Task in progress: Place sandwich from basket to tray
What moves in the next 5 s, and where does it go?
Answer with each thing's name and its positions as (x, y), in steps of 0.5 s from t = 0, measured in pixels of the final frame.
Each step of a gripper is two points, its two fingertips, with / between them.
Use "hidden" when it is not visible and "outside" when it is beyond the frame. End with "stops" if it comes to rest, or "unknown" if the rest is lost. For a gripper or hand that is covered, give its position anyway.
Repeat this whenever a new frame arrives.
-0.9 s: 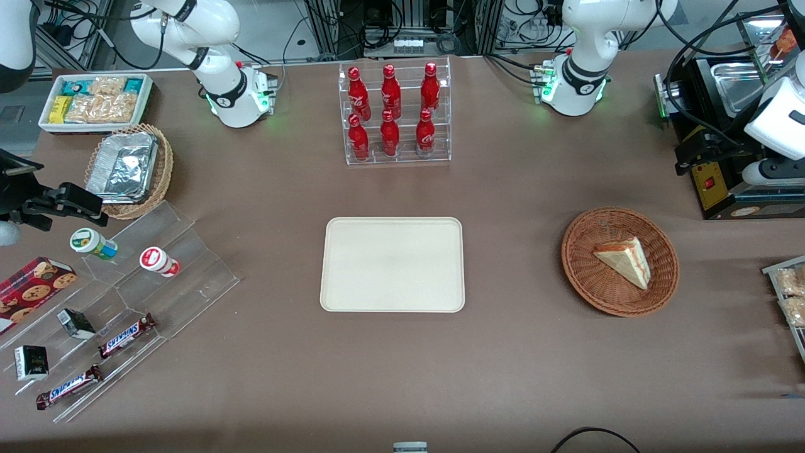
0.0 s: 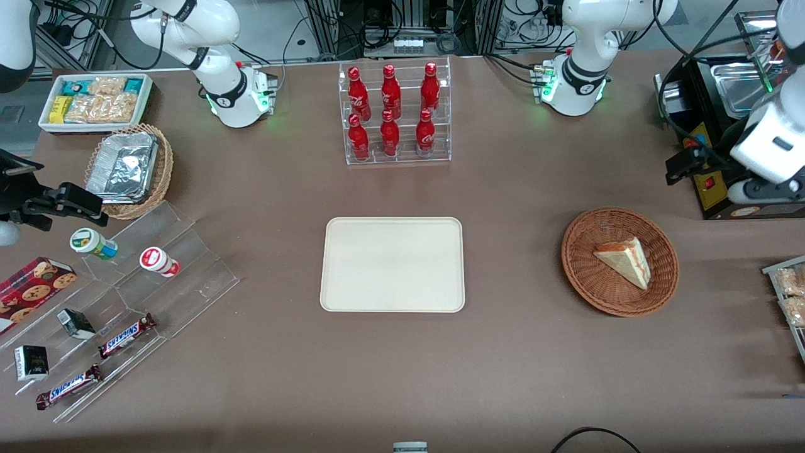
triangular sandwich: (626, 260) (626, 260) (626, 260) (626, 260) (627, 260) (629, 257) (598, 253) (527, 251) (445, 258) (435, 259) (434, 260)
gripper: (669, 182)/(720, 178) (664, 218)/(705, 207) (647, 242)/(674, 220) (635, 263)/(653, 237) (625, 265)/(640, 243) (626, 259)/(635, 247) (599, 247)/(609, 241) (529, 243)/(540, 240) (440, 242)/(450, 242) (434, 246)/(444, 246) (429, 251)/(444, 251)

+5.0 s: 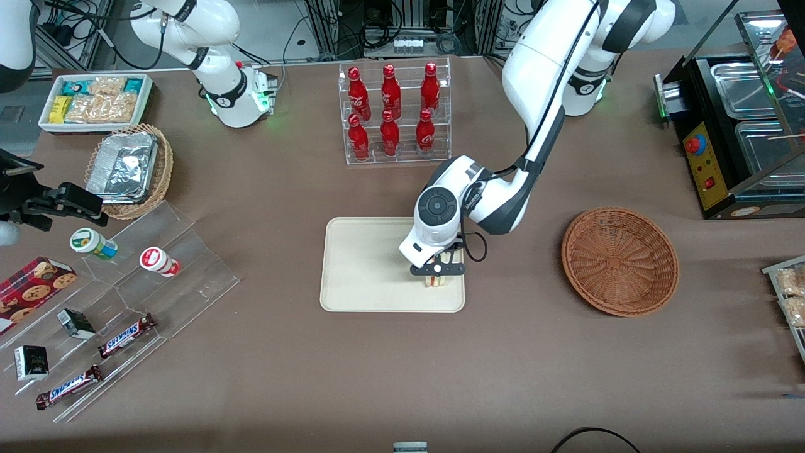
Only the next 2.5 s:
gripper: (430, 251)/(444, 251) (421, 256)/(451, 255) (495, 255)/(535, 244) (589, 244)/(632, 232) (650, 202)/(697, 191) (669, 166)/(718, 158)

